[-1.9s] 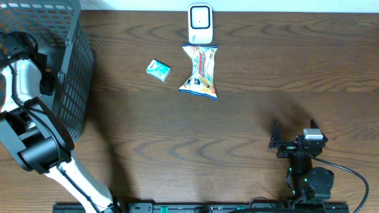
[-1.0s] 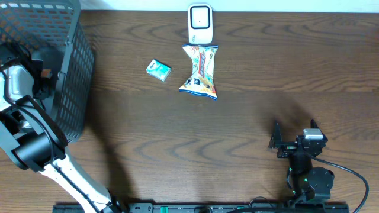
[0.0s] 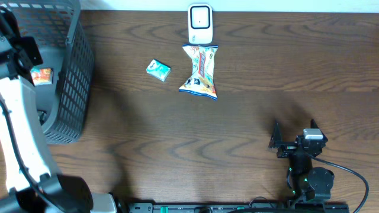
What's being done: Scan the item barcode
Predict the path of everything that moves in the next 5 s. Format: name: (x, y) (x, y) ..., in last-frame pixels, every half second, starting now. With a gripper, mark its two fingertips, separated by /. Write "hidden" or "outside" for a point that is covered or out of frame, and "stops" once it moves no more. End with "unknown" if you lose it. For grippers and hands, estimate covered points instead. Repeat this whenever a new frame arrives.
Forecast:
light teal wrapped packet: hidden (82, 38) (141, 55) (173, 65) (181, 67) stops
robot's left gripper: (16, 51)/(19, 50) (69, 22)/(71, 21) (150, 40)/(152, 40) (168, 58)/(174, 56) (170, 57)/(180, 56) (50, 17)/(75, 9) outside/(4, 39) (16, 65)/(29, 45) (31, 75)/(40, 57) (36, 82)/(45, 65) (43, 80)/(44, 77)

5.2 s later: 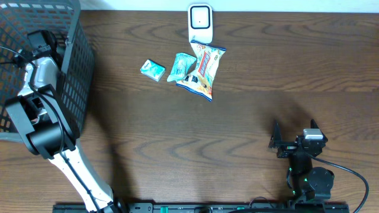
robot's left gripper: (42, 80)/(44, 78) (17, 54)/(18, 51) (94, 20)/(97, 17) (152, 52)/(156, 50) (164, 55)/(167, 55) (164, 61)/(170, 60) (162, 63)/(176, 61) (140, 59)/(170, 55) (149, 90)/(179, 89) (167, 99)/(197, 101) (168, 97)/(198, 100)

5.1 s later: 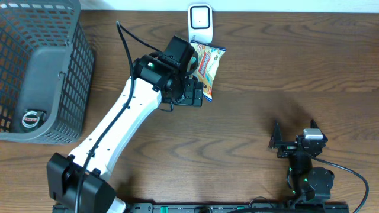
robot's left gripper: (168, 98)/(198, 99) (170, 99)/(199, 97) (163, 86)/(193, 82) (102, 22)/(138, 10) outside outside/(9, 81) (11, 118)/(24, 92) (25, 127)/(35, 102) (22, 136)/(30, 110) (27, 132)/(38, 108) (30, 127)/(36, 114)

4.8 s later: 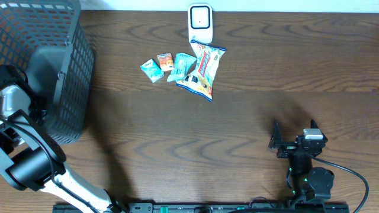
yellow and white snack bag: (202, 70) (202, 70) (202, 70) (202, 70) (202, 70) (207, 71) (221, 73) stops
robot's left gripper: (28, 130)/(37, 110) (21, 119)/(27, 105) outside (99, 34)/(109, 22) (153, 56)/(168, 51) (173, 66)/(187, 63) (202, 75)/(217, 74) (188, 81)/(209, 80) (174, 66)/(202, 62) (127, 91)/(160, 85) (106, 104)/(138, 91)

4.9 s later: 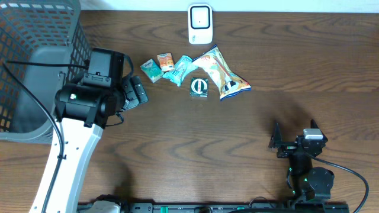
robot's right gripper: (276, 121)/(309, 120) (276, 121)/(309, 120) (276, 121)/(309, 120) (271, 119)/(303, 115) (261, 126)/(291, 112) (269, 132)/(297, 113) (282, 135)/(310, 115) (281, 96)/(316, 75) (242, 52)/(262, 28) (215, 54)/(241, 33) (216, 63)/(240, 46)

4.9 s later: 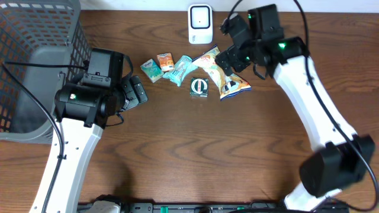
yellow and white snack bag: (222, 73) (222, 73) (222, 73) (222, 73) (222, 73) (221, 75) (220, 78) (219, 81) stops
robot's right gripper: (217, 62)/(240, 45) (212, 64)/(234, 47) (212, 58)/(235, 41) (221, 59)/(246, 50) (235, 56)/(256, 53) (235, 58)/(236, 58) (221, 77)/(221, 77) (227, 70)/(227, 70) (215, 66)/(215, 66) (213, 75)/(213, 75) (222, 74)/(222, 74)

